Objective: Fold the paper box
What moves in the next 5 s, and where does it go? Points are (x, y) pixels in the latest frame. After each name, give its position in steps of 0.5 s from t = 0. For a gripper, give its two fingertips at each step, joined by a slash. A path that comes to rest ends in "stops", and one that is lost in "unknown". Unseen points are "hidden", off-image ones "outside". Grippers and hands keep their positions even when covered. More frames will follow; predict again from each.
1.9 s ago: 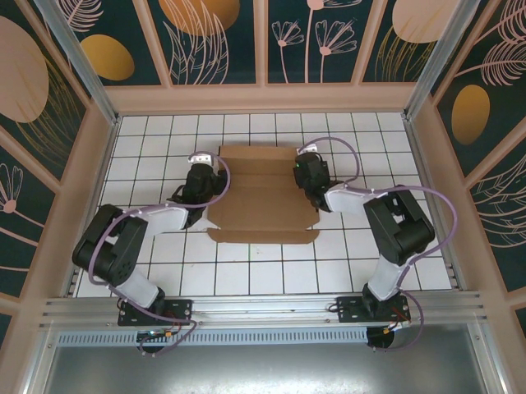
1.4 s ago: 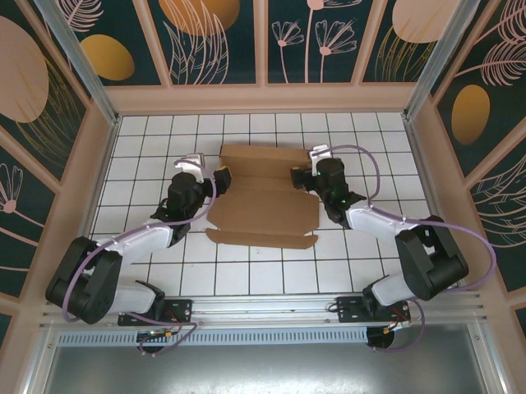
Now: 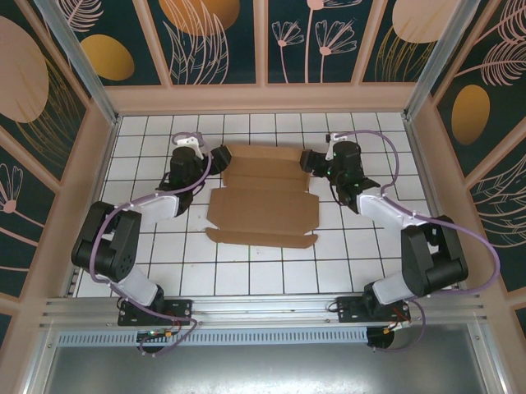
brown cardboard box: (263, 197) (263, 197) (263, 192) (262, 180) (266, 172) (265, 173) (250, 176) (247, 176) (247, 174) (248, 171) (261, 173)
robot's left gripper: (211, 154)/(226, 149) (185, 124)/(206, 118) (191, 138)/(211, 133) (185, 131)/(205, 125) (175, 117)/(196, 110) (178, 127)/(198, 118) (172, 129)/(192, 119) (170, 147)/(191, 138) (166, 151)/(187, 145) (165, 154)/(188, 148) (174, 153)/(197, 147)
robot's right gripper: (305, 154)/(326, 155) (281, 157)/(303, 141) (252, 164)/(261, 145) (261, 139)/(263, 135) (289, 126)/(294, 123) (303, 178)/(310, 180) (277, 179)/(293, 189) (276, 155)/(294, 146) (279, 163)/(288, 157) (282, 168)/(284, 167) (302, 193)/(319, 190)

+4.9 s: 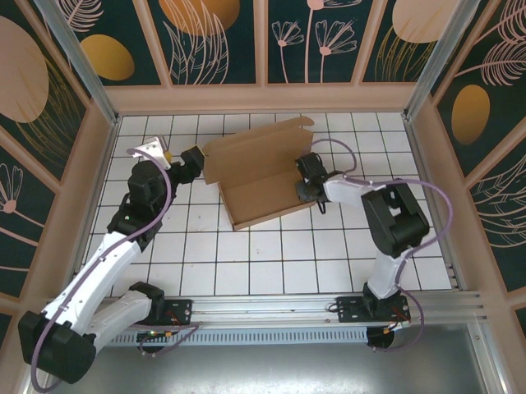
brown cardboard box: (261, 173) (261, 173) (261, 172) (260, 171) (258, 169) (250, 167) (250, 166) (251, 172) (251, 182) (251, 188) (250, 191)
robot's left gripper: (170, 153)/(195, 147) (182, 154)/(206, 156) (180, 166)/(203, 171) (193, 165)/(209, 170) (206, 161)/(208, 162) (203, 154)/(204, 154) (208, 151)/(210, 151) (206, 164)/(209, 164) (205, 175)/(208, 175) (207, 178)/(210, 178) (206, 196)/(210, 195)
robot's right gripper: (304, 191)/(314, 188) (299, 160)/(320, 154) (307, 148)/(325, 132) (302, 137)/(312, 125) (302, 136)/(302, 136) (293, 139)/(293, 139) (292, 138)/(292, 138) (293, 147)/(293, 147) (296, 158)/(296, 158) (296, 162)/(296, 162) (295, 168)/(295, 168)

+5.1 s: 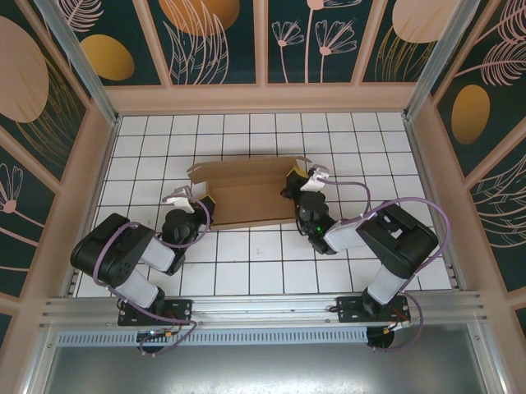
brown cardboard box: (250, 192) (255, 181) (264, 157) (260, 146) (255, 146) (253, 149) (252, 154) (250, 158) stops
robot's left gripper: (206, 196)/(210, 195) (191, 177)/(204, 177) (199, 159)/(213, 164) (203, 139)/(217, 144) (212, 149)/(224, 150) (213, 160)/(221, 159) (220, 174)/(233, 174) (192, 145)/(205, 150) (193, 119)/(207, 130) (194, 112)/(206, 123) (203, 126)/(204, 126)
robot's right gripper: (295, 169)/(295, 169) (302, 163)/(302, 163) (320, 147)/(320, 147) (304, 143)/(304, 143) (300, 143)/(301, 142) (300, 142)/(300, 141) (303, 138)/(304, 138) (298, 143)/(298, 143) (296, 147)/(296, 146) stops

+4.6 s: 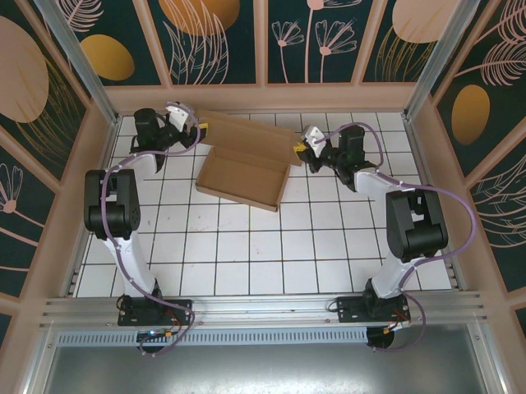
brown cardboard box: (247, 159) (246, 157) (250, 162) (252, 169) (249, 177) (248, 179) stops
robot's left gripper: (195, 114)/(206, 124) (202, 128)/(202, 128) (205, 137)/(206, 137) (205, 152)/(206, 152) (205, 161)/(205, 161) (204, 165)/(204, 165) (204, 164)/(204, 164) (204, 177)/(204, 177) (202, 182)/(202, 182) (204, 182)/(205, 182) (199, 196)/(210, 193)
robot's right gripper: (295, 148)/(295, 148) (294, 144)/(294, 144) (295, 138)/(295, 138) (294, 148)/(294, 148) (293, 158)/(293, 158) (292, 162)/(292, 162) (290, 158)/(290, 158) (290, 174)/(290, 174) (287, 200)/(296, 200) (305, 201)/(314, 200) (301, 128)/(302, 128)

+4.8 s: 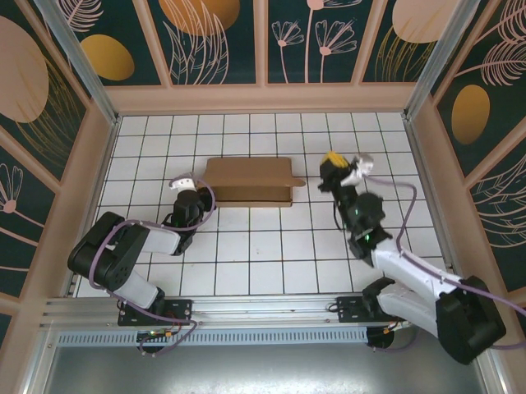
robot's left gripper: (203, 188)/(208, 186) (191, 201)/(202, 196) (172, 184)/(190, 175) (204, 168)/(219, 163) (215, 167)/(218, 166) (213, 167)/(215, 166) (207, 167)/(212, 164) (233, 175)/(244, 187) (235, 182)/(242, 201) (237, 180)/(241, 199) (240, 178)/(240, 194)
robot's right gripper: (327, 154)/(329, 154) (274, 147)/(275, 147) (273, 168)/(277, 167) (294, 172)/(308, 174) (295, 179)/(308, 187) (287, 174)/(297, 184) (281, 180)/(286, 187) (289, 181)/(292, 190) (291, 184)/(292, 194) (290, 179)/(289, 189) (287, 181)/(286, 192)

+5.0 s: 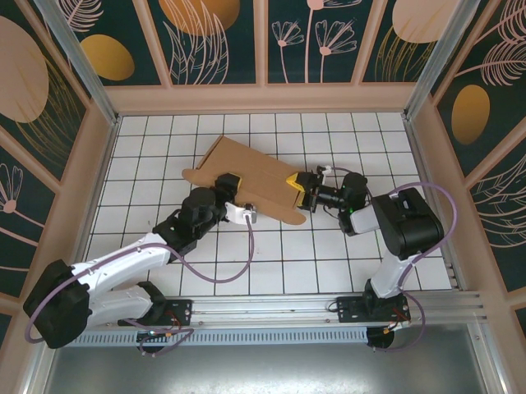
brown cardboard box: (248, 181) (253, 191) (258, 201) (263, 209) (265, 210) (266, 208) (265, 204) (264, 202) (264, 202) (263, 200) (262, 198)
robot's left gripper: (240, 178)/(240, 195) (239, 181)/(238, 192) (244, 186)/(245, 200) (256, 203)/(257, 220) (264, 195)/(267, 217) (262, 191)/(267, 213) (264, 187)/(269, 208) (263, 185)/(269, 206) (244, 164)/(247, 166) (199, 192)/(213, 189) (199, 190)/(215, 183)
robot's right gripper: (287, 181)/(286, 192) (292, 177)/(295, 192) (318, 178)/(329, 192) (310, 201)/(319, 208) (310, 187)/(330, 200) (335, 152)/(335, 152) (297, 164)/(298, 165) (295, 182)/(296, 182) stops

